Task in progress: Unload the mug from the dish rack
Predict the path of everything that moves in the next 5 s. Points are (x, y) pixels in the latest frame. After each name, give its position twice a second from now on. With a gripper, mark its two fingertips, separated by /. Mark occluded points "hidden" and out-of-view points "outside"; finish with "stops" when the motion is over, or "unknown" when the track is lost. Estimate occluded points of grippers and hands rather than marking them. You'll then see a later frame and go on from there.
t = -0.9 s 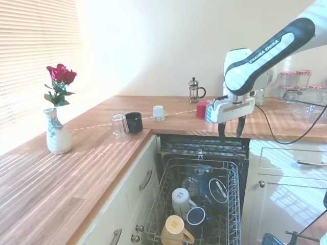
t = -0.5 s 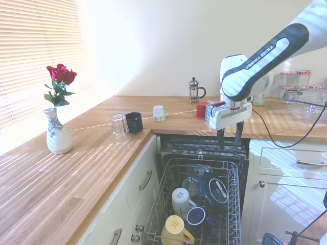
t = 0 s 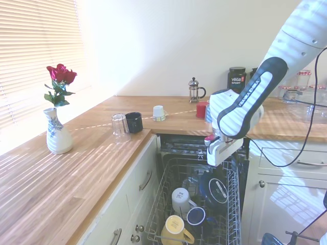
dark blue mug: (200, 221) (200, 221) (200, 221) (200, 221) (200, 221) (199, 221) (199, 220) (194, 218) (188, 207) (181, 174) (183, 132)
gripper: (233, 174)/(223, 184) (226, 199)/(219, 213) (215, 214)/(209, 230) (217, 217)/(215, 233) (213, 213)/(211, 229) (211, 220)/(210, 231) (212, 222)/(211, 226) (210, 222)/(210, 224) (197, 201)/(196, 202) (191, 173)/(190, 173) (193, 128)/(193, 129)

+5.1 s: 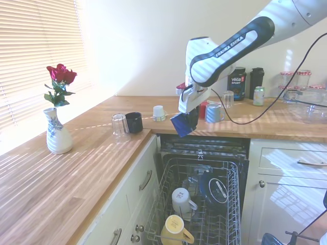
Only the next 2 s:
dark blue mug: (183, 124) (185, 108) (189, 117) (193, 119) (192, 119)
gripper: (195, 122)/(194, 123) (195, 110)/(194, 110) (198, 119)/(198, 120) (200, 126)/(200, 126) (199, 126)/(198, 126)

